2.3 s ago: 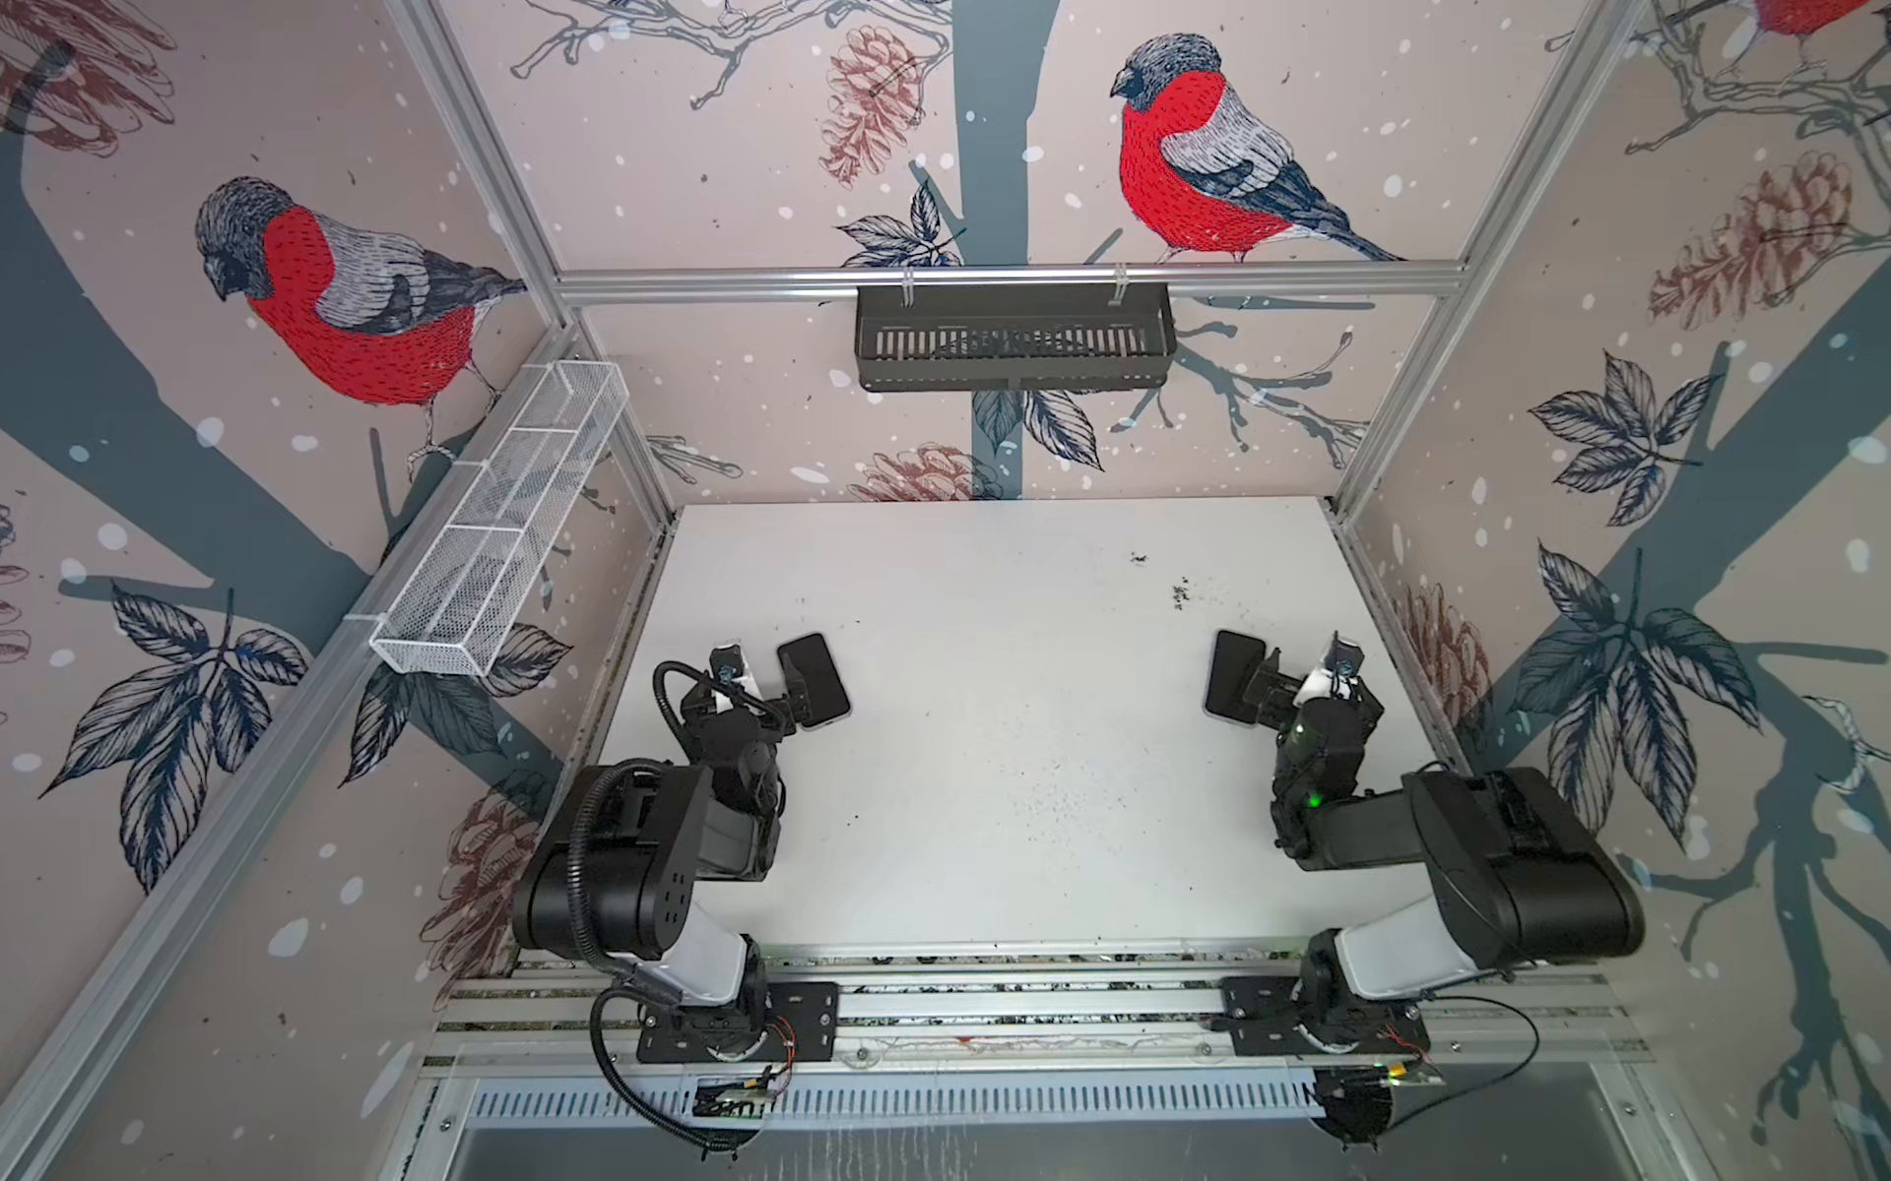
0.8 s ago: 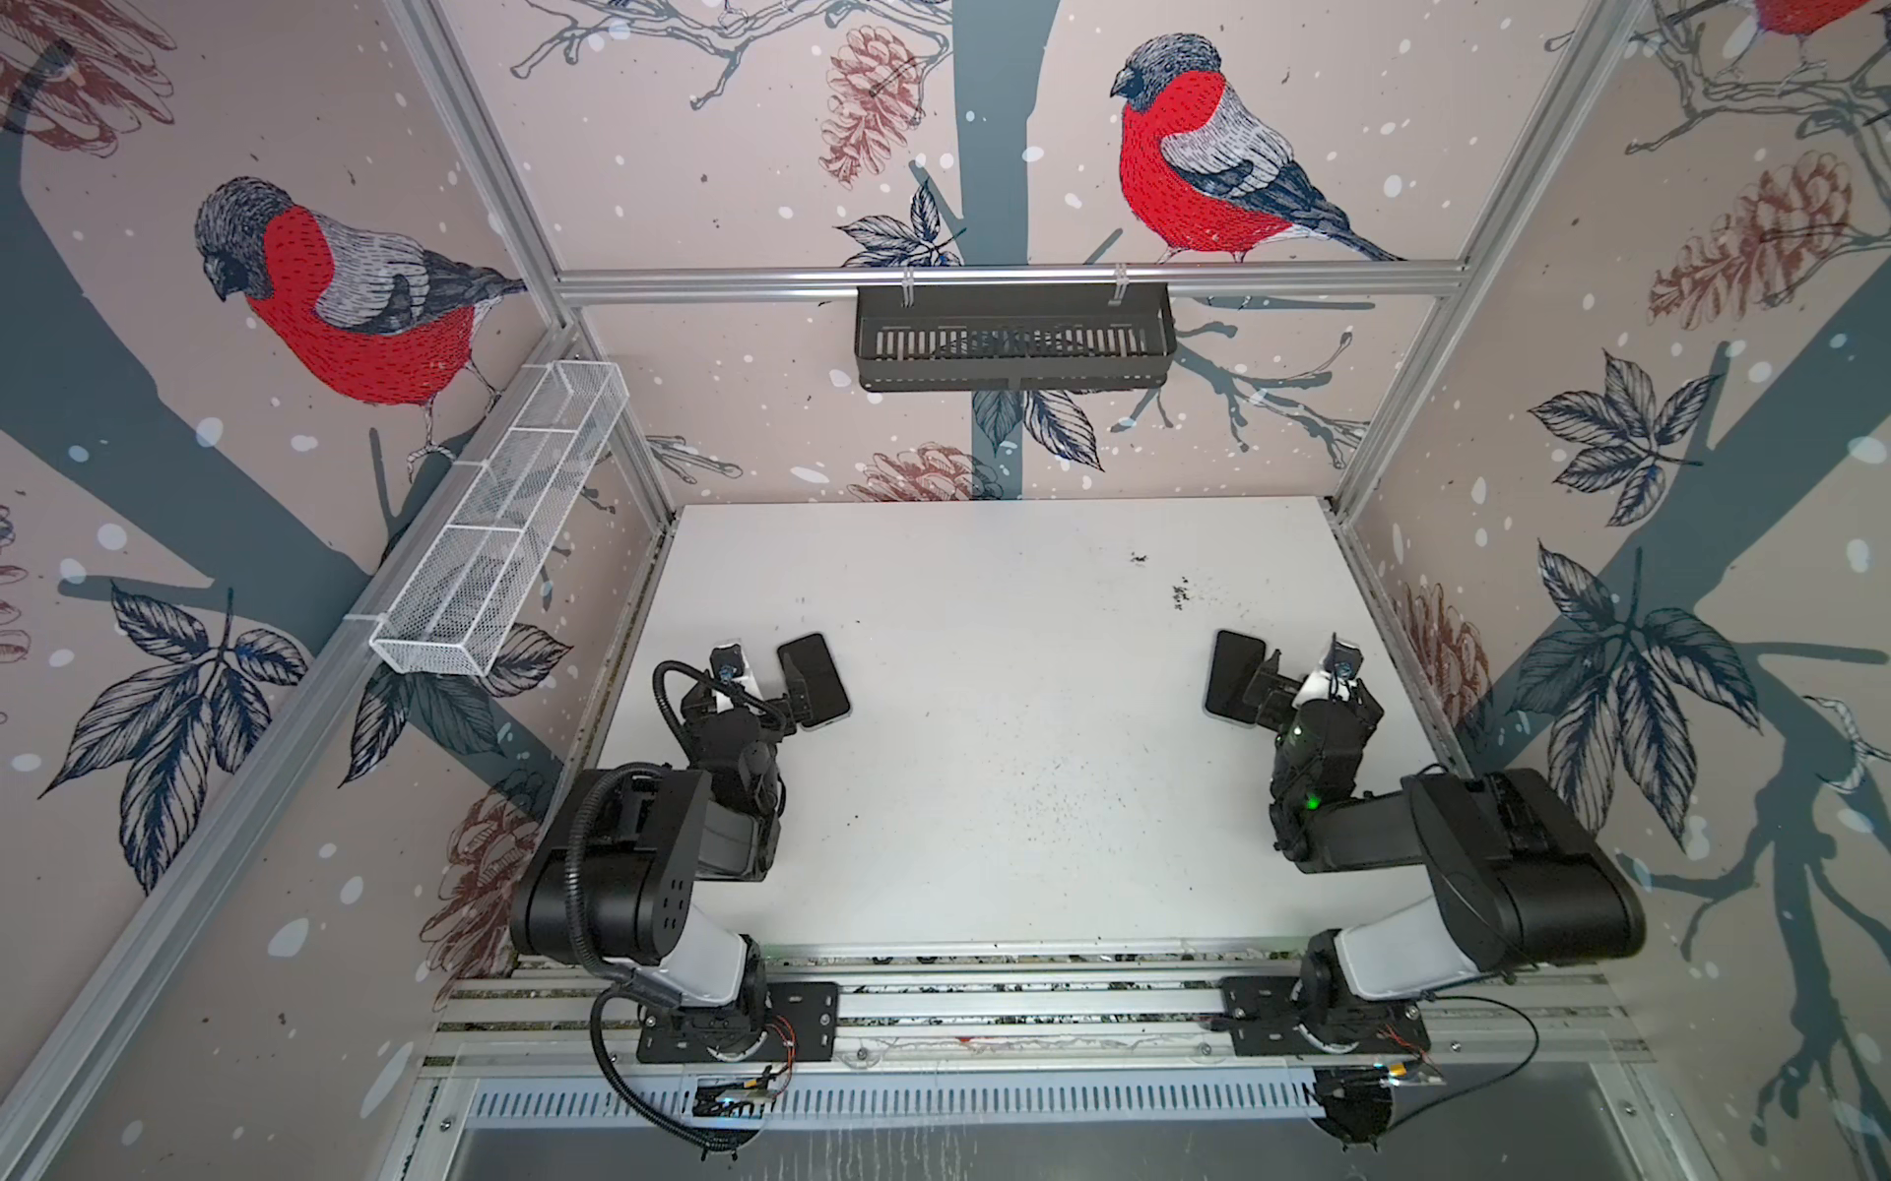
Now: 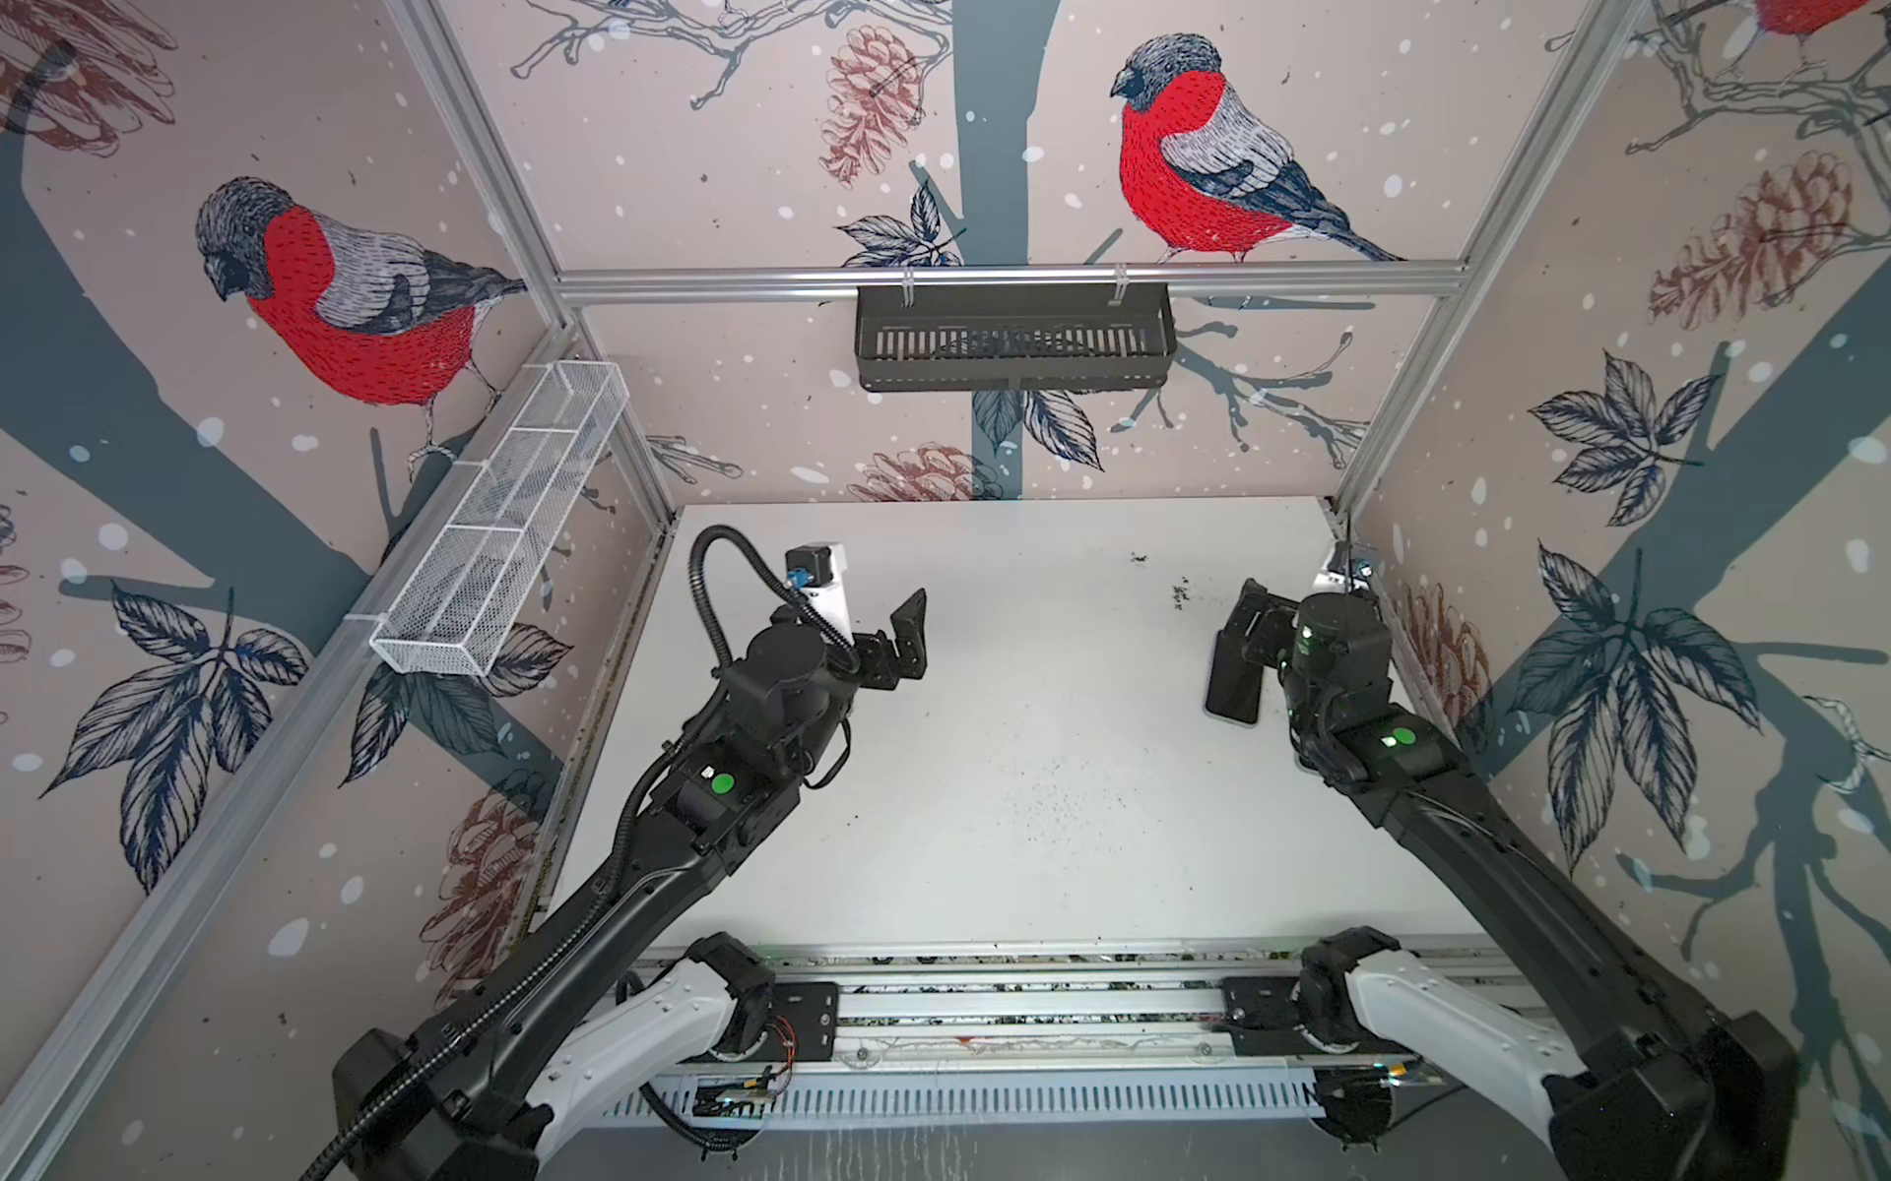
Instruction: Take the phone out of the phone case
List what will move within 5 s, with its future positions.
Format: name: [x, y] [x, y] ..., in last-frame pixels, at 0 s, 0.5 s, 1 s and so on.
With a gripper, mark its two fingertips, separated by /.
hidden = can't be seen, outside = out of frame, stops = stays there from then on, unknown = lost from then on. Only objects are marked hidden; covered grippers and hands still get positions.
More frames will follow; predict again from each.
left gripper: [922, 590]/[836, 590] [940, 670]/[889, 653] stops
right gripper: [1247, 582]/[1318, 588] [1265, 685]/[1300, 673] [1220, 696]/[1243, 662] [1194, 700]/[1209, 653] [1197, 697]/[1212, 648] [1203, 698]/[1218, 647] stops

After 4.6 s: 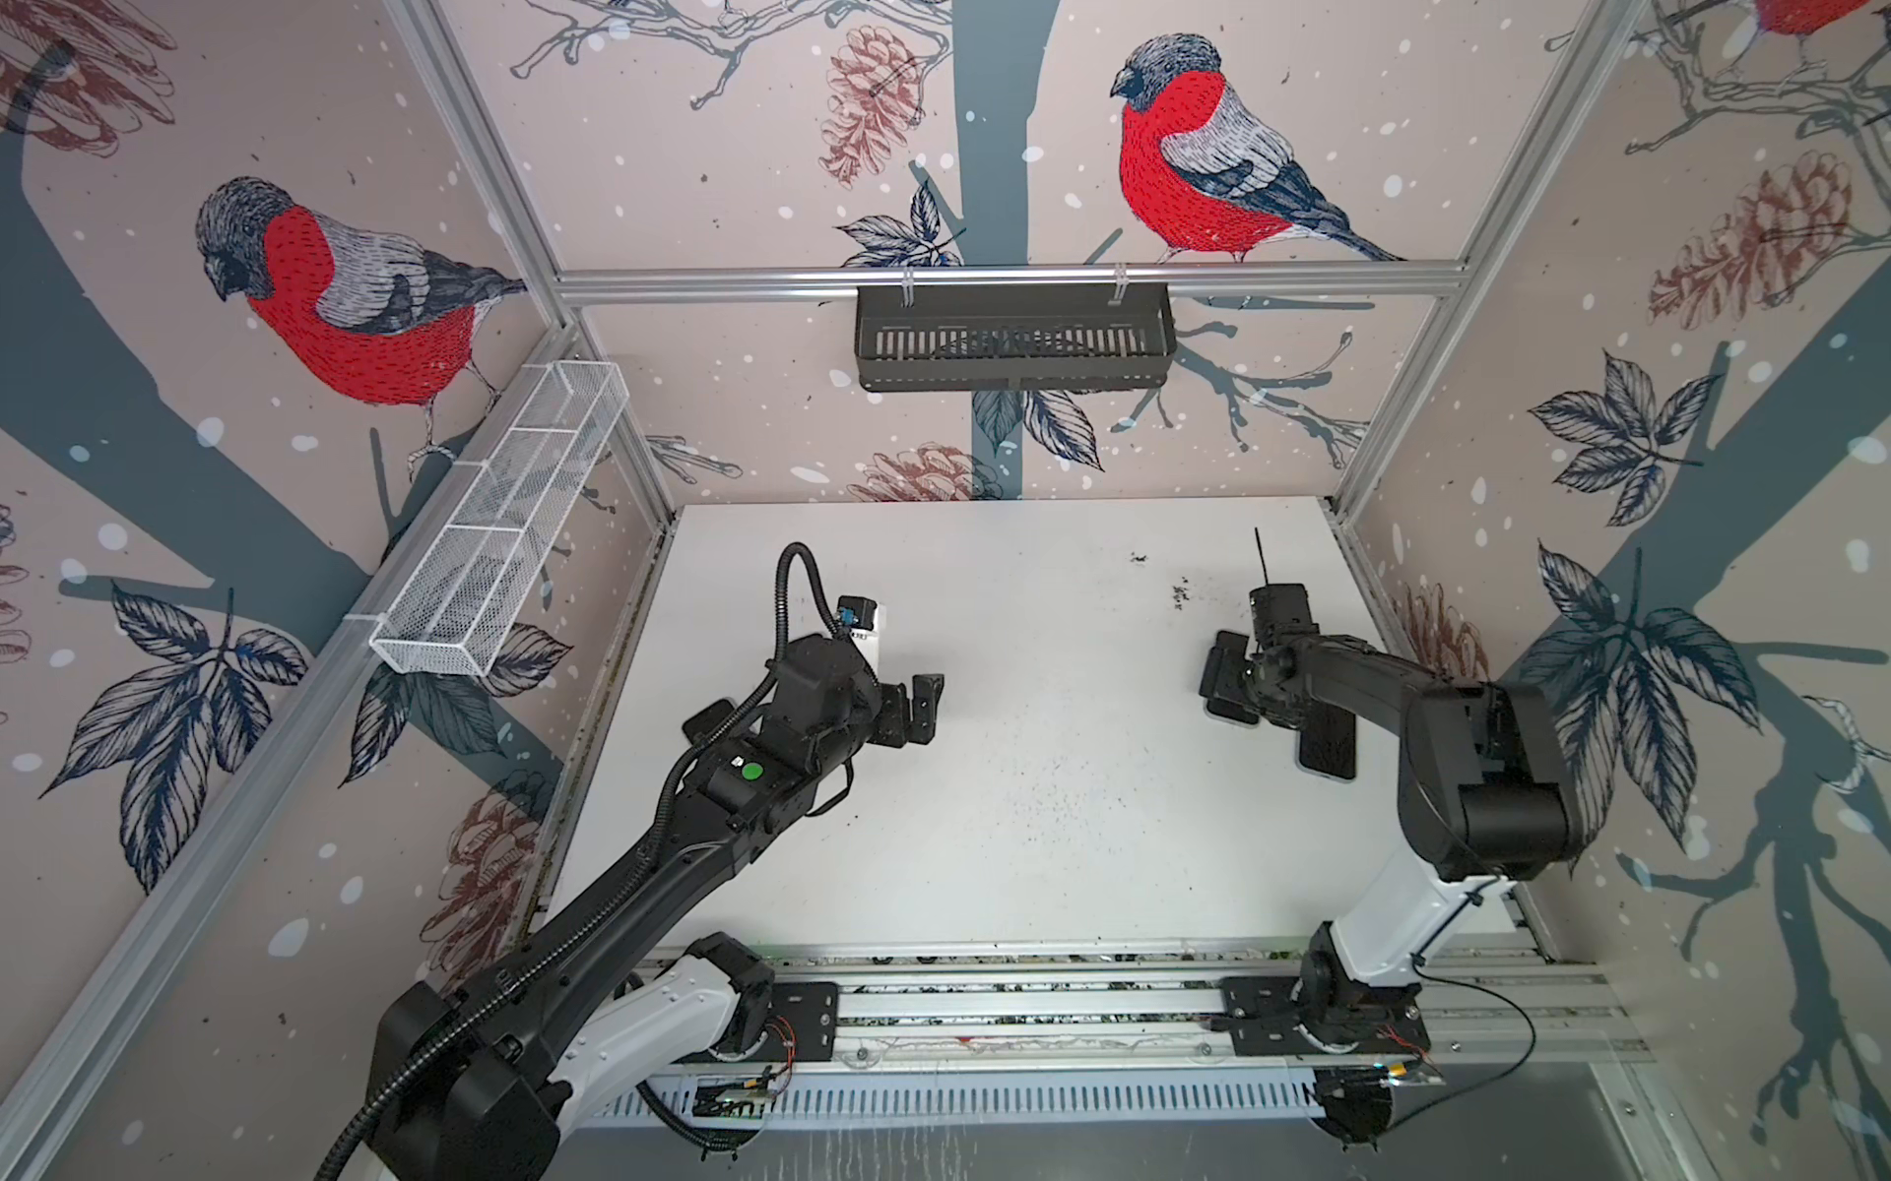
black phone in a light case: [1235, 676] [1235, 676] [1220, 691] [1152, 694] [1125, 707] [1096, 717] [1068, 730] [1051, 746] [1038, 742] [1011, 723] [1022, 688]
left gripper: [942, 676]/[889, 661] [942, 673]/[889, 661] [949, 679]/[898, 664] [993, 694]/[951, 688] [1017, 698]/[977, 690] [1035, 707]/[996, 696] [1039, 721]/[1003, 702] [1035, 727]/[1002, 701] [1017, 724]/[989, 699] [981, 712]/[963, 691] [985, 676]/[982, 656]
right gripper: [1211, 703]/[1223, 650] [1217, 706]/[1229, 653] [1209, 715]/[1217, 664] [1155, 720]/[1155, 679] [1126, 737]/[1126, 698] [1097, 753]/[1098, 716] [1073, 771]/[1076, 736] [1058, 787]/[1061, 752] [1052, 781]/[1069, 748] [1046, 762]/[1096, 729] [1059, 754]/[1081, 729]

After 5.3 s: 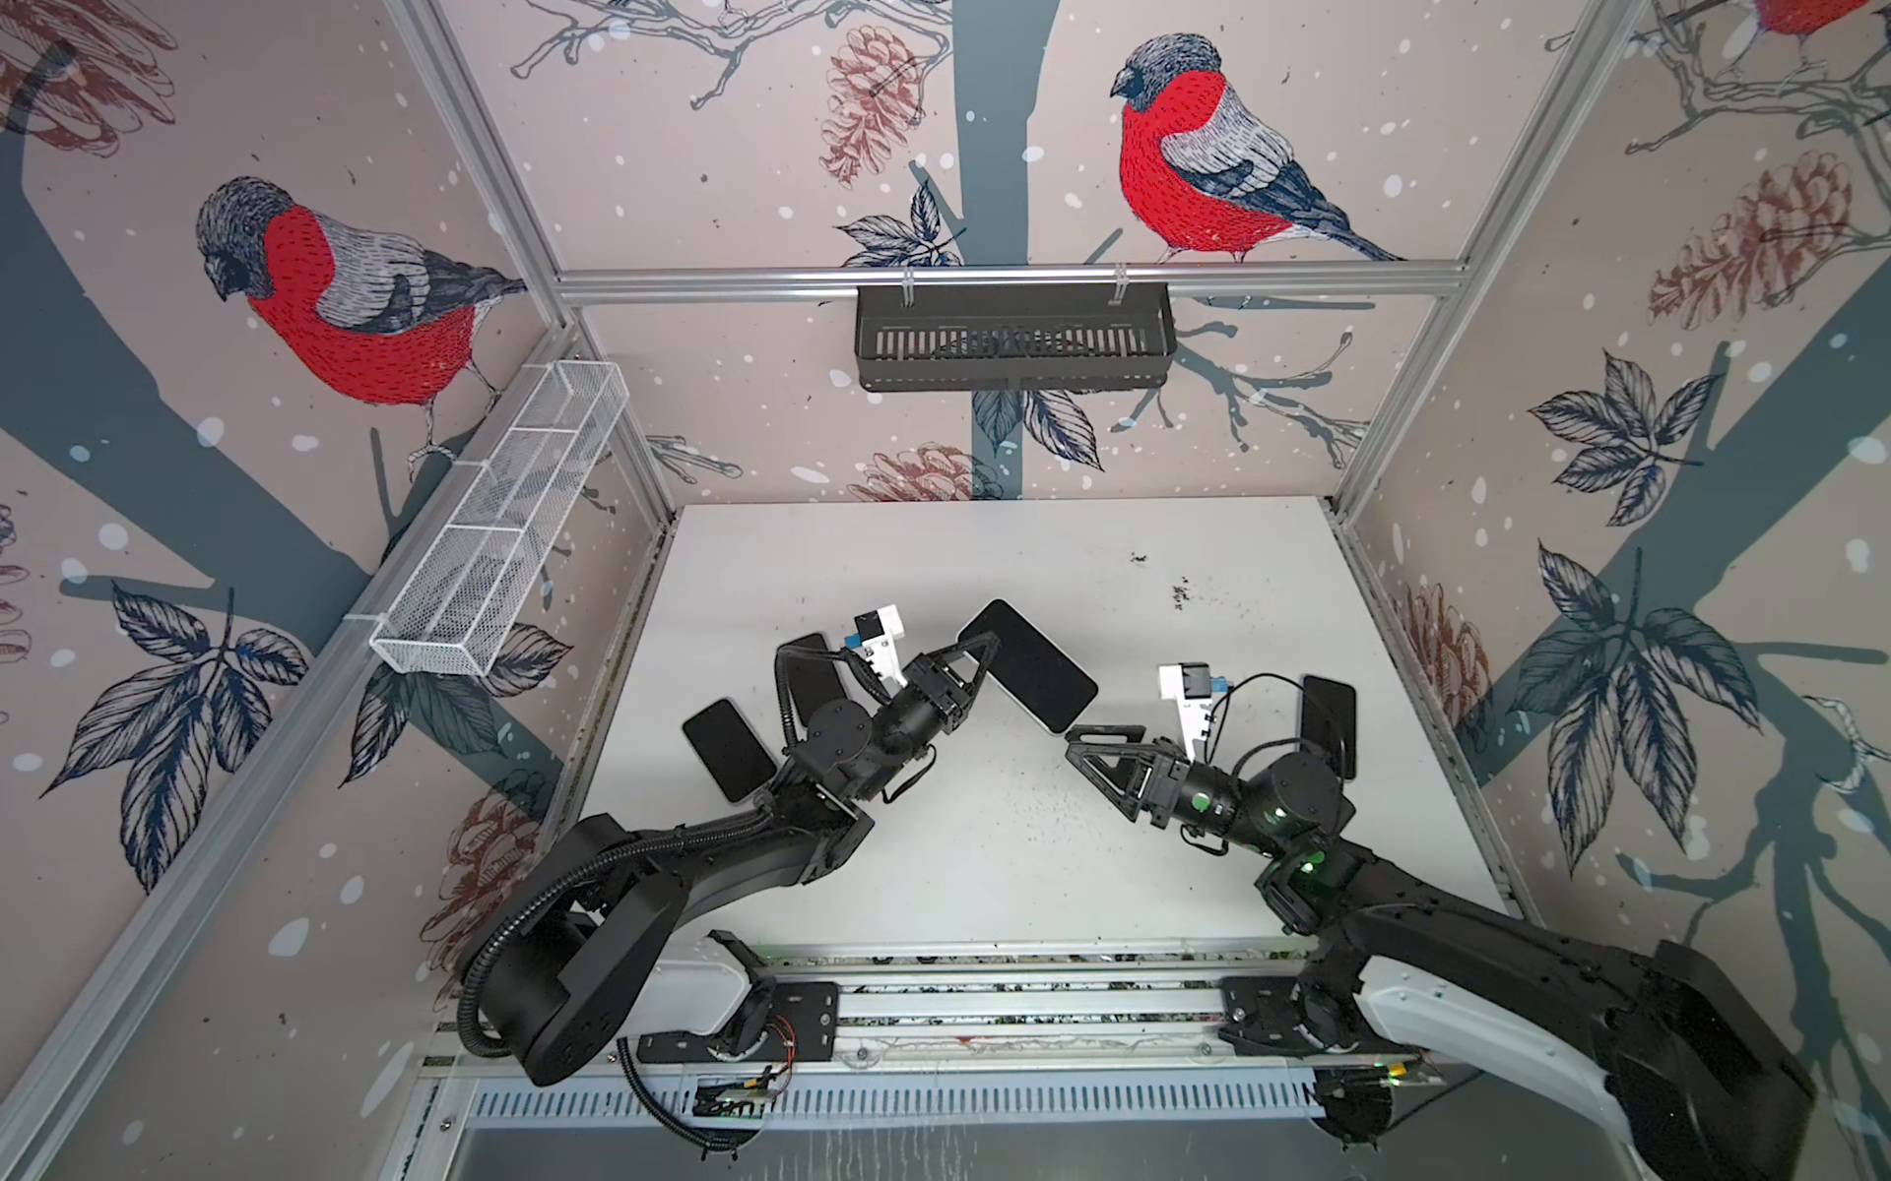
black phone in a light case: [1028, 667] [1034, 664] [1039, 661] [1042, 661] [1044, 664] [1047, 667] [1049, 666] [1049, 660] [1053, 659] [1061, 663] [1070, 667]
left gripper: [987, 655]/[993, 635] [992, 654]/[996, 633] [997, 653]/[1002, 632] [1000, 654]/[1006, 634] [1003, 657]/[1010, 636] [1005, 658]/[1014, 638] [1008, 655]/[1016, 635] [1008, 649]/[1016, 627] [1013, 647]/[1022, 626] [1024, 647]/[1033, 626] [1033, 644]/[1042, 624]

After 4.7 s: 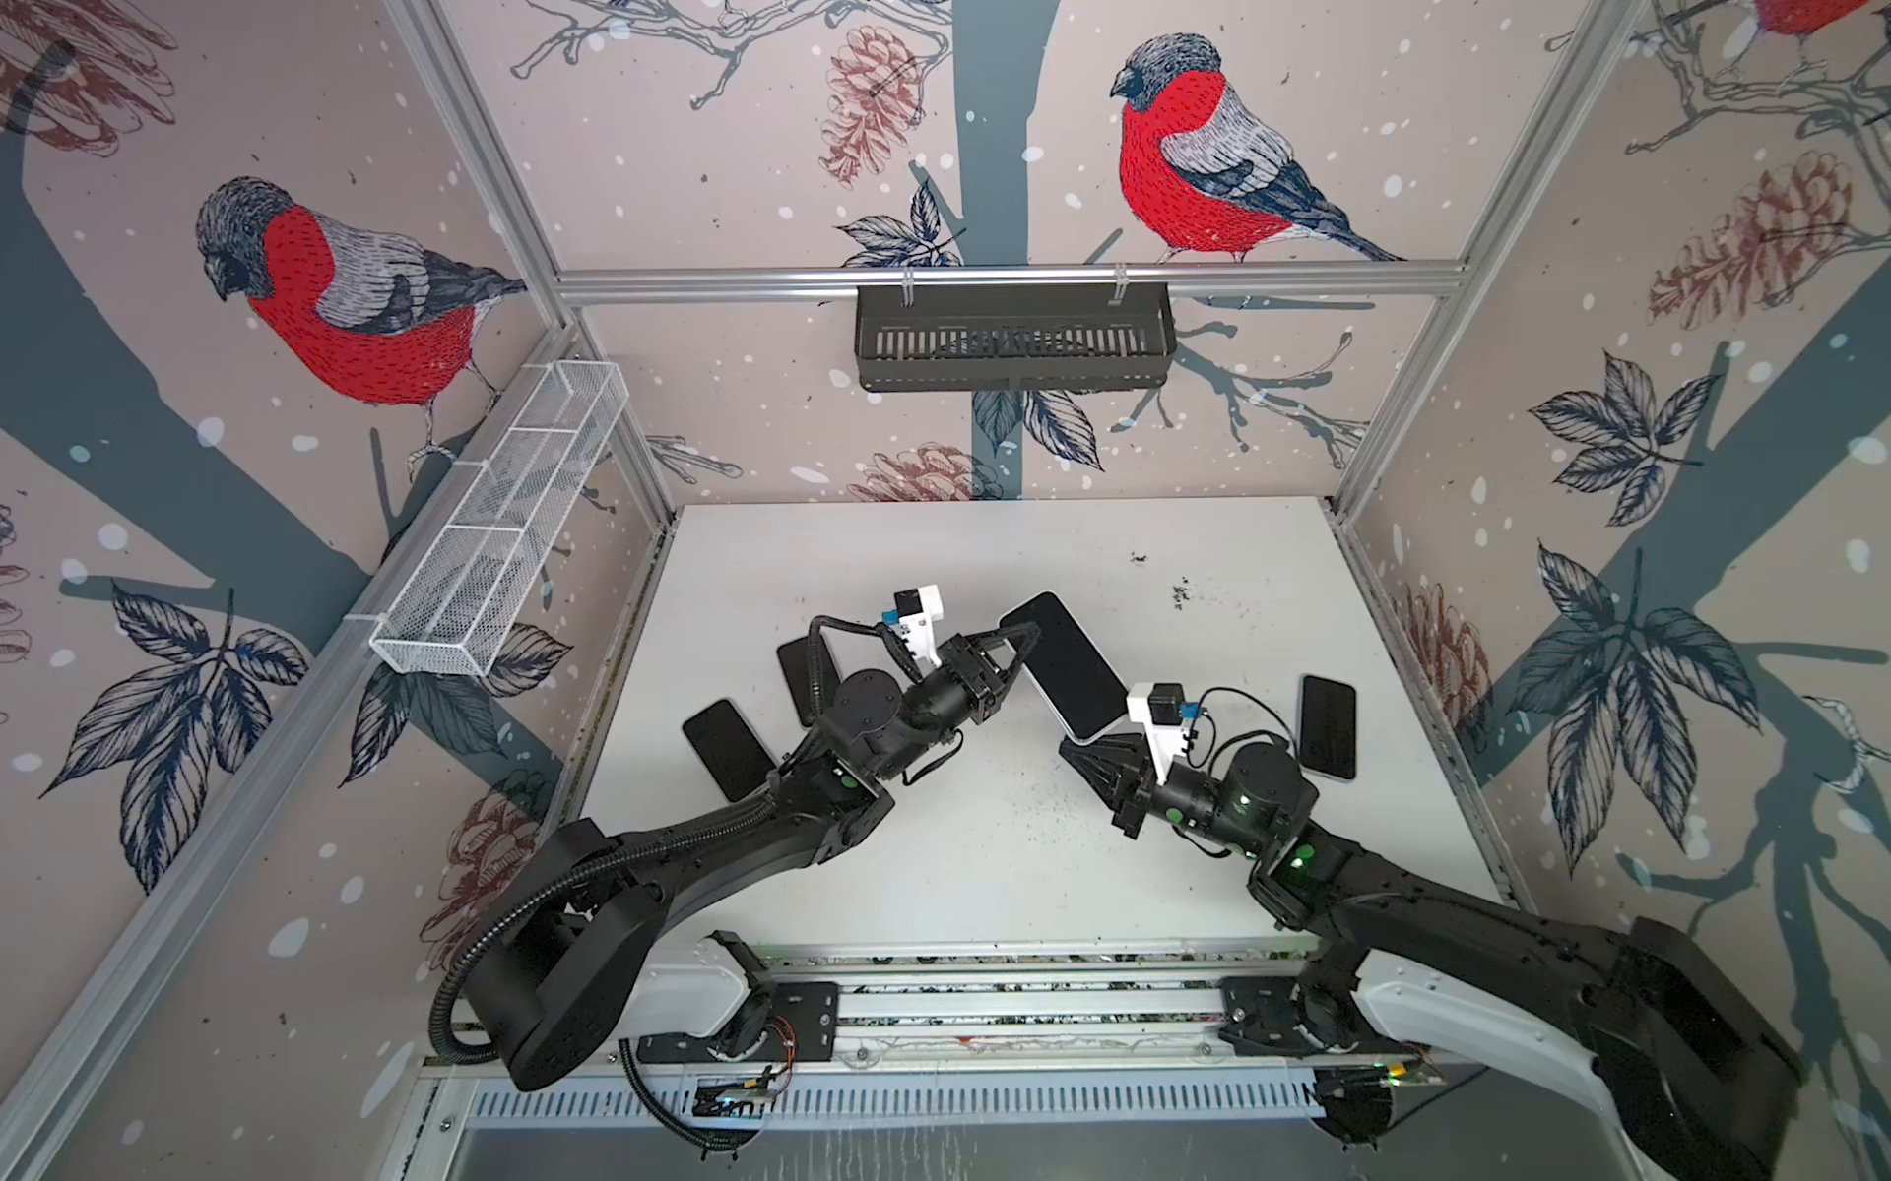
black phone in a light case: [1064, 664] [1060, 658] [1008, 630] [1000, 670] [1006, 716] [1013, 720] stops
left gripper: [1028, 647]/[1037, 626] [1024, 635]/[1034, 614] [986, 606]/[999, 586] [996, 644]/[1013, 630] [999, 694]/[1014, 683] [1002, 697]/[1016, 685] [1002, 697]/[1016, 685] [1002, 699]/[1016, 687] [1003, 700]/[1018, 688] [1010, 702]/[1026, 691] [1017, 705]/[1034, 693]
right gripper: [1058, 750]/[1081, 741] [1076, 759]/[1115, 731] [1079, 774]/[1119, 712] [1044, 783]/[1073, 708] [1034, 812]/[1050, 731] [1031, 826]/[1051, 740] [1031, 830]/[1049, 749] [1029, 815]/[1049, 742] stops

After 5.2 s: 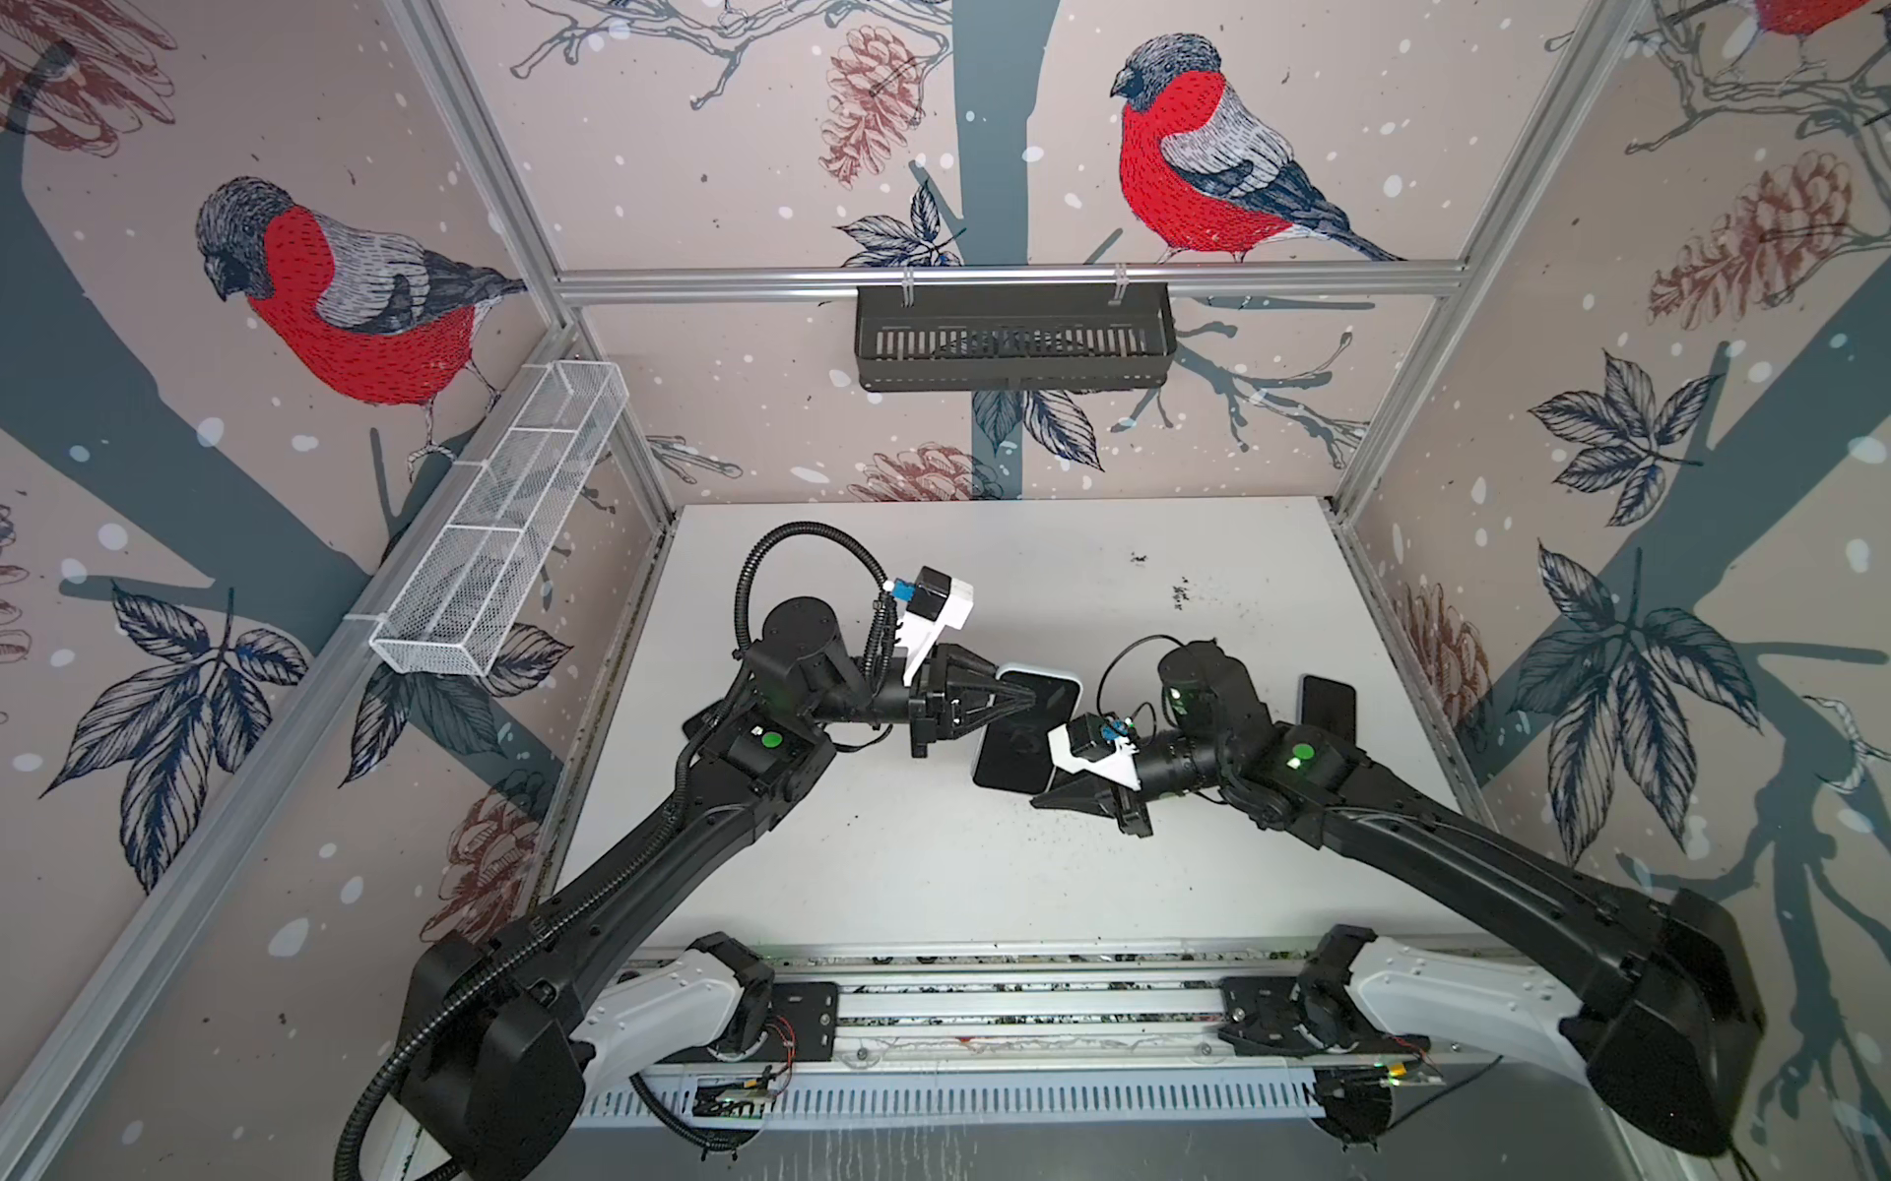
black phone in a light case: [1025, 729] [1032, 726] [1037, 723] [1028, 726] [1019, 723] [1024, 725] [1028, 726] [1034, 726] [1043, 723] [1037, 697] [981, 670]
left gripper: [1019, 706]/[1037, 694] [1035, 699]/[1053, 688] [1037, 697]/[1058, 685] [1025, 703]/[1043, 691] [1016, 703]/[1034, 691] [1022, 704]/[1040, 692] [1028, 706]/[1046, 694] [1043, 703]/[1064, 691] [1058, 691]/[1078, 676] [1031, 661]/[1052, 644] [978, 629]/[996, 608]

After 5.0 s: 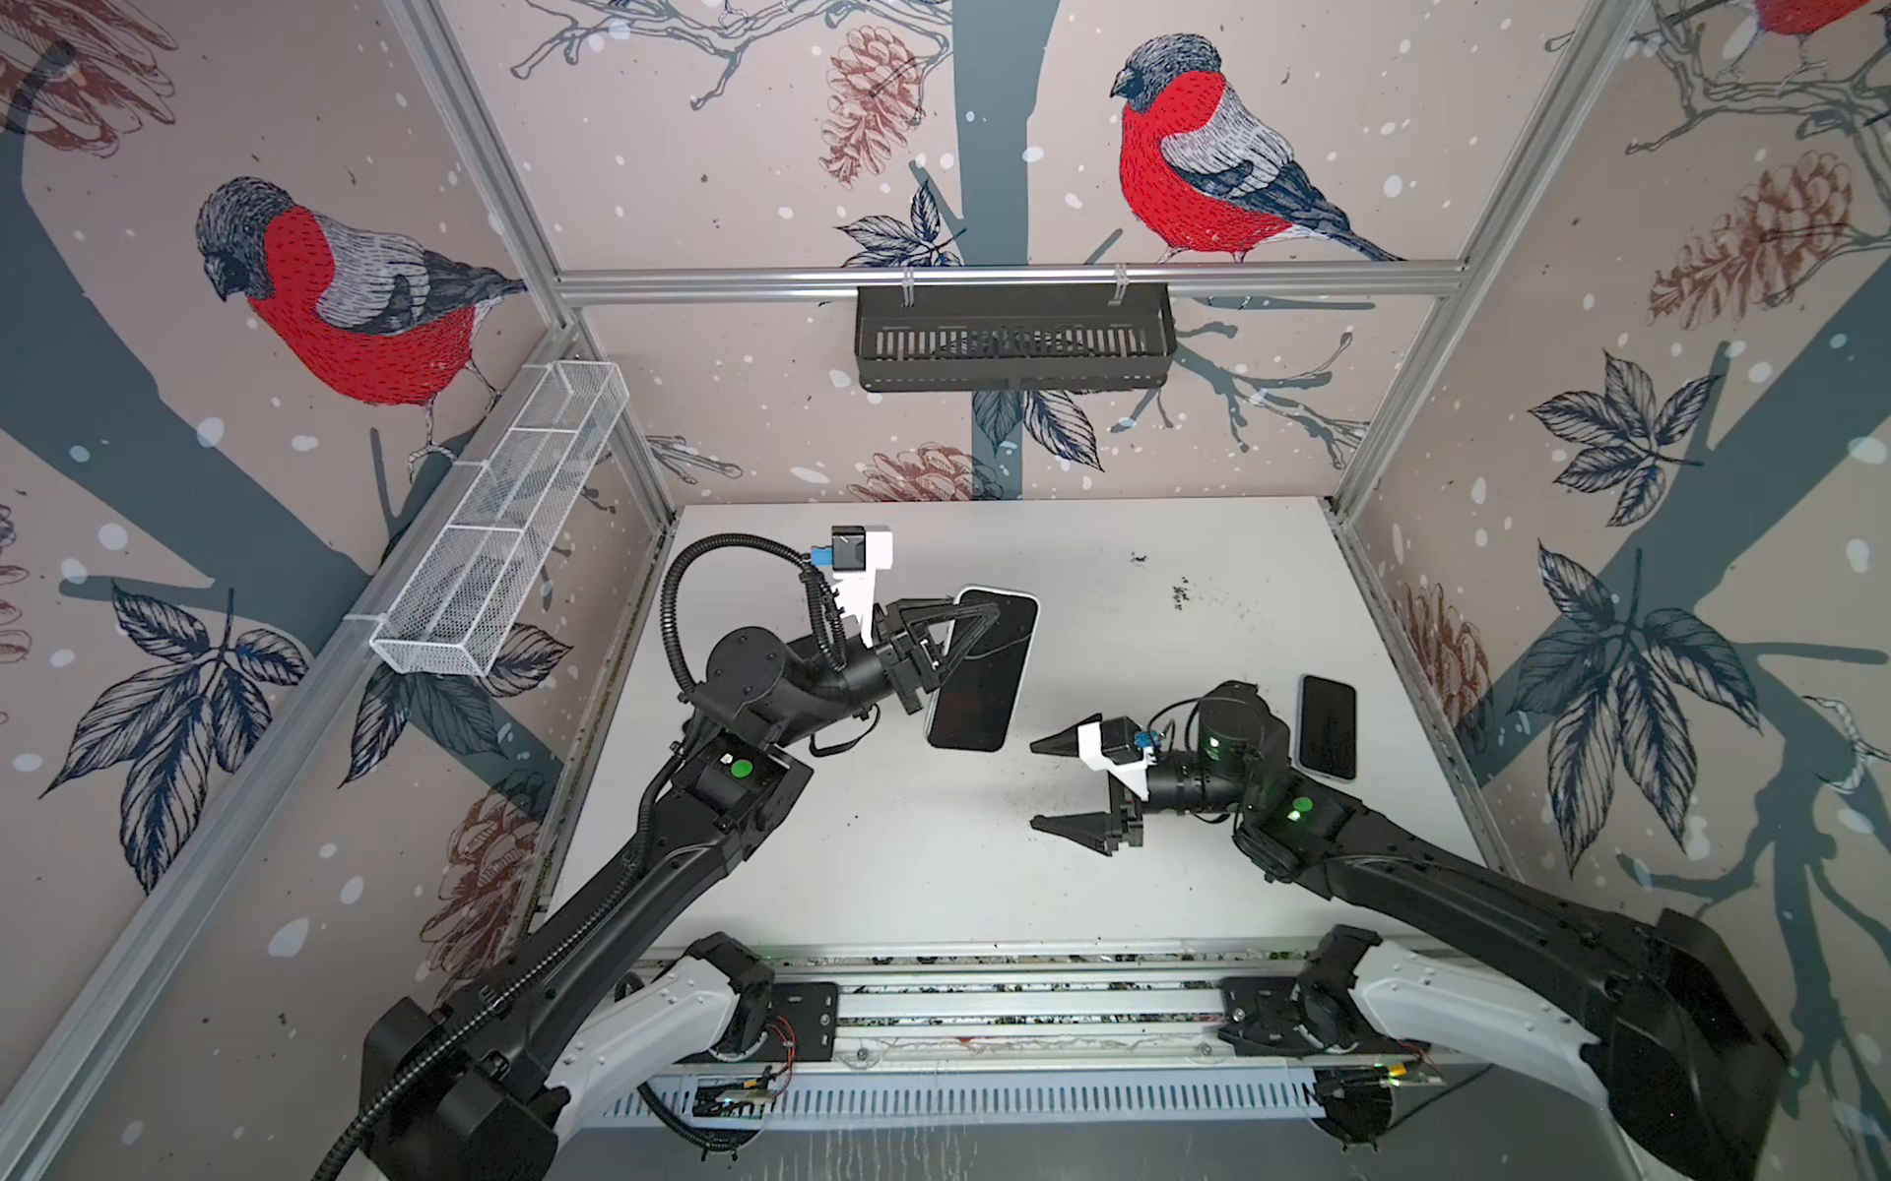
left gripper: [978, 629]/[996, 608] [928, 632]/[942, 605] [928, 647]/[940, 620] [931, 647]/[945, 620] [928, 647]/[942, 620] [925, 647]/[940, 620] [925, 650]/[940, 623] [931, 653]/[945, 626] [944, 666]/[959, 640] stops
right gripper: [1031, 824]/[1031, 747] [1013, 747]/[1022, 712] [1031, 759]/[1022, 732] [1022, 762]/[1025, 741] [1016, 759]/[1022, 741] [1013, 759]/[1019, 741] [1013, 759]/[1019, 741] [1019, 765]/[1025, 744] [1038, 772]/[1036, 746] [1047, 785]/[1042, 761] [1040, 788]/[1040, 765]

